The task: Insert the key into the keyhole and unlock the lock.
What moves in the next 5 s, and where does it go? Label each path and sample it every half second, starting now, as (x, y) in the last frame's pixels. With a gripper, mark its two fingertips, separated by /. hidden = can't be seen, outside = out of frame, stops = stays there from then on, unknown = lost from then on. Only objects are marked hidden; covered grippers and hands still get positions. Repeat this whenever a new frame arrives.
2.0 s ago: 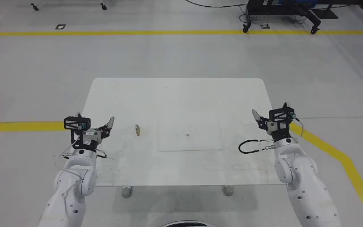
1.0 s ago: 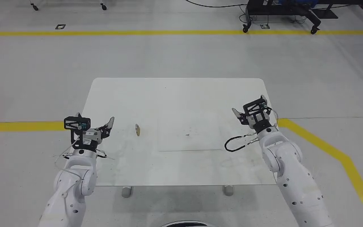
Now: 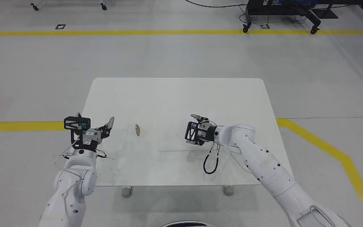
small metal key: (188, 135) hidden hidden (189, 120) (194, 115) (192, 110) (183, 106) (176, 103) stops
robot's left gripper: (79, 114)/(117, 118) (79, 114)/(117, 118) (79, 114)/(117, 118) (79, 114)/(117, 118) (79, 114)/(117, 118) (132, 119)/(145, 128) (156, 118)/(158, 125) (174, 102)/(175, 104) (177, 101)/(177, 102) (177, 102)/(177, 102) (172, 99)/(172, 99)
robot's right gripper: (187, 144)/(194, 114) (184, 146)/(187, 120) (186, 134)/(186, 134) (189, 120)/(189, 120) (193, 113)/(193, 113) (190, 106)/(191, 106) (186, 105)/(186, 104) (176, 99)/(176, 98) (178, 99)/(178, 99) (180, 97)/(181, 97) (179, 104)/(179, 98)

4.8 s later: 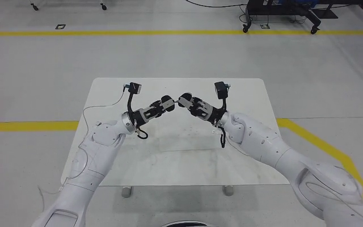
robot's left gripper: (174, 101)/(174, 101) (172, 99)/(172, 100) (172, 101)/(172, 101) (161, 98)/(164, 103) (118, 117)/(140, 128) (128, 132)/(151, 137) (130, 129)/(146, 130) (137, 130)/(138, 130) (133, 128)/(139, 129) (136, 129)/(138, 129) (136, 122)/(136, 122)

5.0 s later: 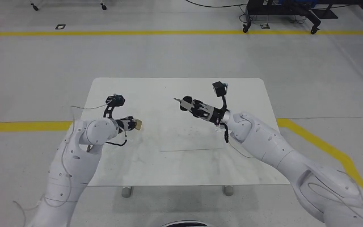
small metal key: (178, 100) (174, 96) (171, 92) (169, 88) (165, 87) (164, 85) (166, 80) (173, 91) (183, 101) (187, 105) (191, 105)
brass padlock: (136, 124) (146, 117) (155, 110) (161, 105) (161, 104) (157, 105) (153, 103) (157, 101) (166, 97) (173, 95) (178, 94)
white paper sheet: (190, 130) (190, 130) (190, 130) (190, 130) (190, 130) (190, 130) (190, 130) (190, 130) (190, 131) (193, 132) (197, 136)
robot's left gripper: (136, 122)/(136, 122) (150, 114)/(150, 113) (161, 110)/(161, 110) (160, 105)/(160, 105) (161, 103)/(161, 103) (158, 100)/(158, 100) (157, 97)/(157, 97) (162, 100)/(162, 99) (169, 91)/(169, 90) (172, 90)/(172, 90) (183, 89)/(183, 89)
robot's right gripper: (180, 102)/(180, 102) (180, 102)/(180, 102) (175, 93)/(175, 93) (173, 88)/(173, 88) (167, 86)/(167, 86) (163, 91)/(163, 91) (169, 82)/(169, 82) (174, 87)/(174, 87) (184, 107)/(184, 107) (189, 105)/(189, 105) (191, 107)/(191, 108)

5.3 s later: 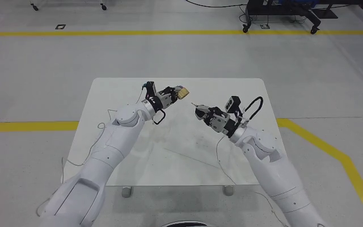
small metal key: (195, 105) (193, 103) (192, 101) (191, 99) (191, 99) (191, 98) (192, 97) (191, 98) (191, 95) (193, 90) (190, 85)
brass padlock: (181, 93) (182, 93) (183, 93) (184, 93) (184, 93) (184, 93) (184, 93) (183, 93) (181, 89) (179, 84) (180, 82)
robot's left gripper: (183, 87)/(183, 87) (184, 87)/(184, 87) (186, 88)/(186, 88) (186, 88)/(186, 87) (185, 87)/(185, 87) (186, 88)/(186, 88) (185, 89)/(185, 88) (186, 89)/(186, 89) (184, 88)/(184, 88) (181, 80)/(181, 80) (180, 77)/(180, 77)
robot's right gripper: (196, 106)/(196, 107) (191, 105)/(191, 105) (192, 102)/(192, 102) (192, 100)/(192, 100) (191, 100)/(191, 100) (192, 98)/(192, 98) (195, 96)/(195, 97) (193, 96)/(193, 97) (191, 97)/(191, 97) (197, 88)/(197, 88) (193, 84)/(193, 84)

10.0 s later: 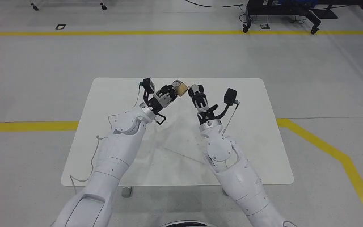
small metal key: (191, 87) (189, 88) (187, 90) (189, 89) (193, 89) (192, 89) (191, 89) (190, 89) (189, 95) stops
robot's right gripper: (193, 85)/(193, 85) (188, 87)/(188, 87) (188, 88)/(188, 88) (191, 87)/(191, 87) (195, 86)/(195, 86) (193, 87)/(193, 87) (189, 89)/(189, 89) (191, 89)/(191, 89) (190, 95)/(190, 95) (188, 93)/(188, 93) (187, 94)/(187, 95)

